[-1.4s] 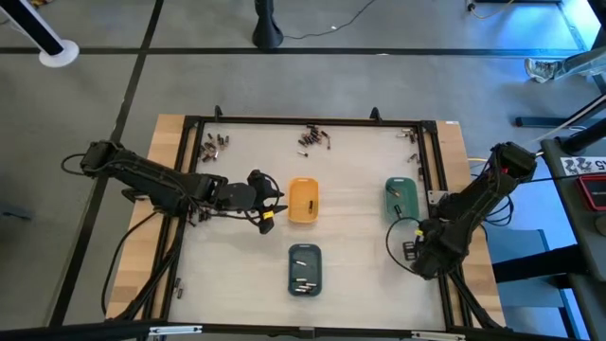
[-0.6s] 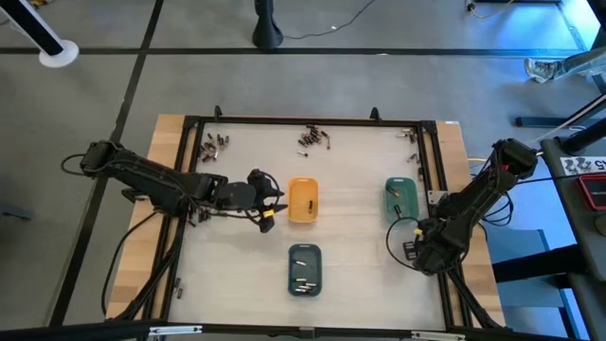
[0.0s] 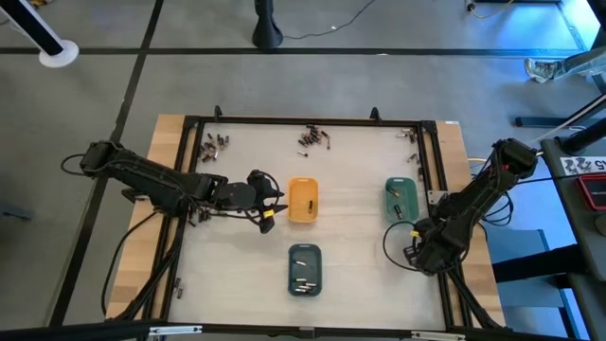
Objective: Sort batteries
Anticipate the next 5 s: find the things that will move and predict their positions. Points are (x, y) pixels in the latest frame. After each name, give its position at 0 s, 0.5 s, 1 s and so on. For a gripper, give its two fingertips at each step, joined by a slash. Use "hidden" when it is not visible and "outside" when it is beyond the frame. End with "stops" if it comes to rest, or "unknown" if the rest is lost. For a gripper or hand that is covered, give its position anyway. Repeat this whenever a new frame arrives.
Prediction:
robot's left gripper: (285, 195)/(288, 205) (286, 194)/(289, 204) (287, 194)/(290, 204) (284, 195)/(288, 205) (269, 197)/(273, 206) (254, 188)/(260, 196) (254, 190)/(260, 198) (251, 205)/(257, 213) (221, 261)/(224, 270) (185, 280)/(185, 292) (181, 285)/(179, 297)
robot's right gripper: (424, 250)/(427, 249) (417, 251)/(418, 250) (385, 245)/(386, 244) (335, 212)/(335, 211) (301, 200)/(301, 200) (300, 195)/(301, 194) (305, 198)/(307, 196) (301, 197)/(303, 193) (301, 192)/(303, 187) (306, 194)/(308, 189) (308, 194)/(310, 189)

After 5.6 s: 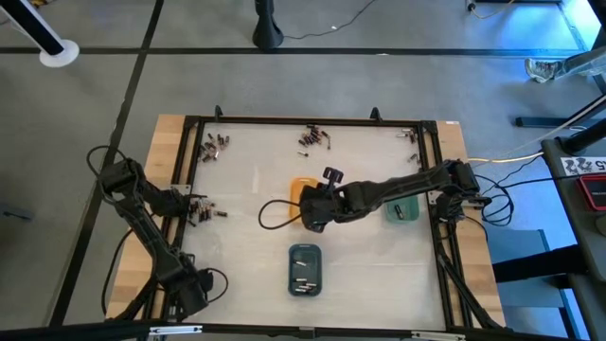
black and copper battery: hidden hidden hidden hidden hidden hidden hidden hidden hidden (235, 264) (249, 264)
robot's left gripper: (182, 288)/(180, 300) (178, 285)/(178, 297) (189, 282)/(188, 294) (193, 278)/(193, 290) (191, 281)/(189, 301) (179, 281)/(176, 300) (181, 281)/(180, 300) (183, 282)/(182, 298) (185, 284)/(185, 292) (184, 282)/(185, 291) (181, 272)/(180, 289)

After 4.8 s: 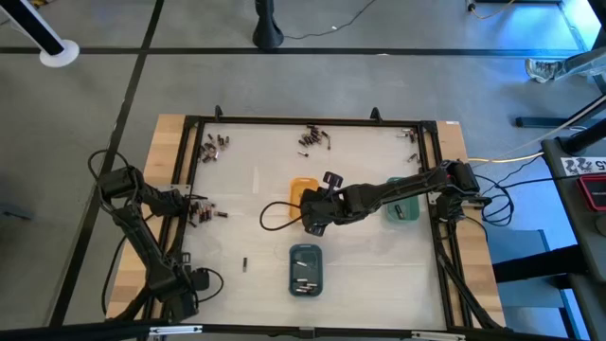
black and copper battery: (244, 264) (254, 264) (260, 264) (259, 264) (255, 264) (249, 264) (244, 264) (239, 263) (231, 263) (223, 263) (214, 263)
robot's left gripper: (185, 279)/(184, 293) (176, 272)/(174, 289) (177, 275)/(176, 292) (186, 273)/(185, 290) (184, 279)/(182, 296) (177, 284)/(174, 301) (176, 285)/(174, 302) (172, 283)/(170, 300) (168, 283)/(166, 296) (173, 284)/(173, 294) (179, 288)/(178, 293)

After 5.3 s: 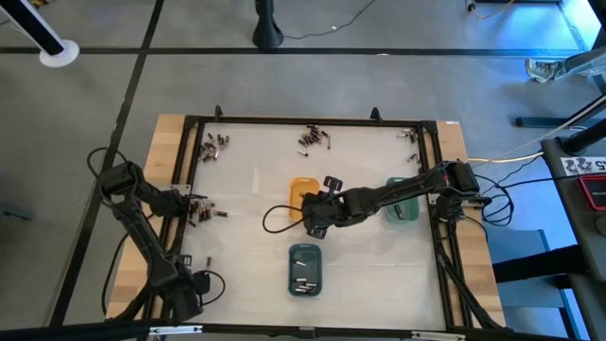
robot's left gripper: (180, 287)/(178, 300) (173, 286)/(171, 305) (168, 283)/(165, 299) (172, 286)/(170, 298) (199, 269)/(197, 281) (252, 215)/(254, 227) (302, 183)/(306, 193) (304, 189)/(308, 198) (301, 186)/(307, 196) (294, 183)/(301, 198) (222, 223)/(225, 242)
robot's right gripper: (312, 205)/(314, 201) (312, 205)/(314, 201) (312, 207)/(314, 202) (312, 208)/(314, 203) (315, 206)/(316, 201) (342, 184)/(344, 179) (351, 185)/(354, 180) (351, 185)/(354, 181) (350, 187)/(353, 182) (349, 187)/(352, 183) (340, 188)/(343, 184)

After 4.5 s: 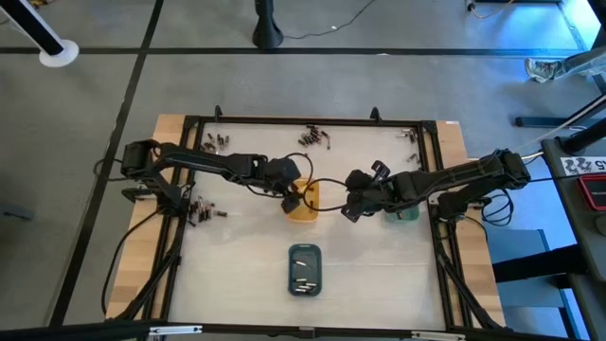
robot's left gripper: (292, 184)/(299, 198) (218, 225)/(221, 244) (187, 243)/(188, 263) (185, 248)/(182, 267) (182, 255)/(179, 274) (176, 253)/(173, 272) (179, 253)/(177, 272) (184, 253)/(180, 272) (176, 253)/(171, 271) (173, 257)/(171, 269) (183, 255)/(180, 266)
robot's right gripper: (348, 187)/(352, 183) (339, 188)/(342, 184) (336, 188)/(339, 184) (336, 191)/(338, 187) (336, 191)/(338, 187) (335, 191)/(338, 187) (335, 193)/(338, 189) stops

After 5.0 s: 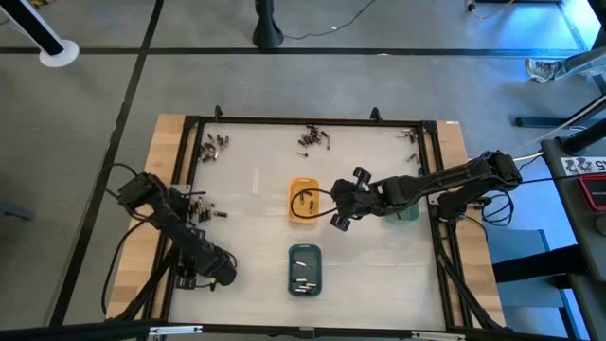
robot's left gripper: (182, 255)/(180, 266) (195, 250)/(192, 261) (229, 234)/(227, 246) (294, 195)/(296, 206) (308, 189)/(311, 198) (305, 189)/(310, 198) (304, 188)/(311, 200) (309, 180)/(316, 193) (273, 165)/(283, 178) (271, 169)/(281, 179) (261, 167)/(268, 174)
robot's right gripper: (333, 197)/(335, 192) (333, 197)/(335, 192) (337, 200)/(339, 195) (355, 183)/(358, 178) (372, 179)/(375, 176) (371, 189)/(375, 185) (372, 188)/(375, 185) (372, 191)/(376, 188) (362, 181)/(366, 178) (337, 150)/(341, 148) (330, 142)/(333, 141)

